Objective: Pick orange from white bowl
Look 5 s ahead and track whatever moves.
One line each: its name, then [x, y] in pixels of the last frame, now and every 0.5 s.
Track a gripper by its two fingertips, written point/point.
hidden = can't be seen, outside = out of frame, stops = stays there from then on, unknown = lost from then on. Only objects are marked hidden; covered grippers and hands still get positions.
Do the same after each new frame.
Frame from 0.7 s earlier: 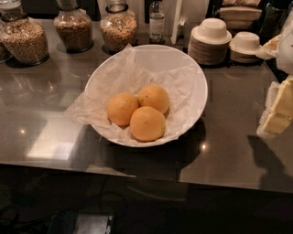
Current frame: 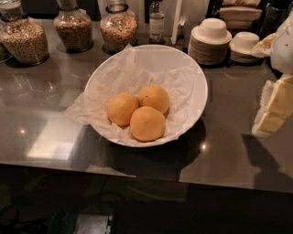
robot gripper: [259, 134]/[252, 54] [224, 126]/[211, 48] [193, 119]/[179, 47] [172, 115]/[157, 48] [167, 114]/[148, 49] [160, 113]/[138, 51] [157, 116]/[133, 59] [155, 117]/[138, 72] [158, 108]/[144, 64] [162, 95]/[147, 49] [159, 90]/[146, 55]

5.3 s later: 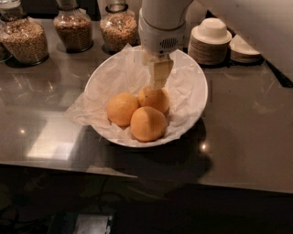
orange with stem mark: [154, 100] [154, 100] [154, 100] [154, 100] [153, 103] [153, 107] [152, 109] [152, 109] [152, 108] [154, 105] [156, 102]
large orange: [148, 124] [148, 124] [148, 124] [148, 124] [142, 126] [134, 128] [130, 129] [130, 129] [130, 129] [132, 129] [134, 129]
white bowl: [146, 96] [146, 96] [146, 96] [146, 96] [145, 98] [144, 101] stops
robot gripper: [157, 88]/[146, 63] [162, 99]/[148, 72] [164, 105]/[151, 79] [165, 112]/[152, 87] [161, 118]/[148, 91] [157, 124]/[143, 94] [154, 127]/[141, 97] [154, 127]/[141, 97] [155, 128]/[142, 96] [155, 125]/[142, 94] [155, 122]/[142, 92]

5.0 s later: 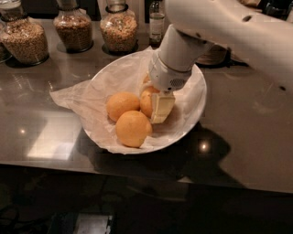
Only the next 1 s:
orange with stem mark: [156, 102] [163, 74] [169, 53]
robot gripper: [155, 122]/[142, 92] [161, 101]/[143, 59] [167, 90]/[142, 32]

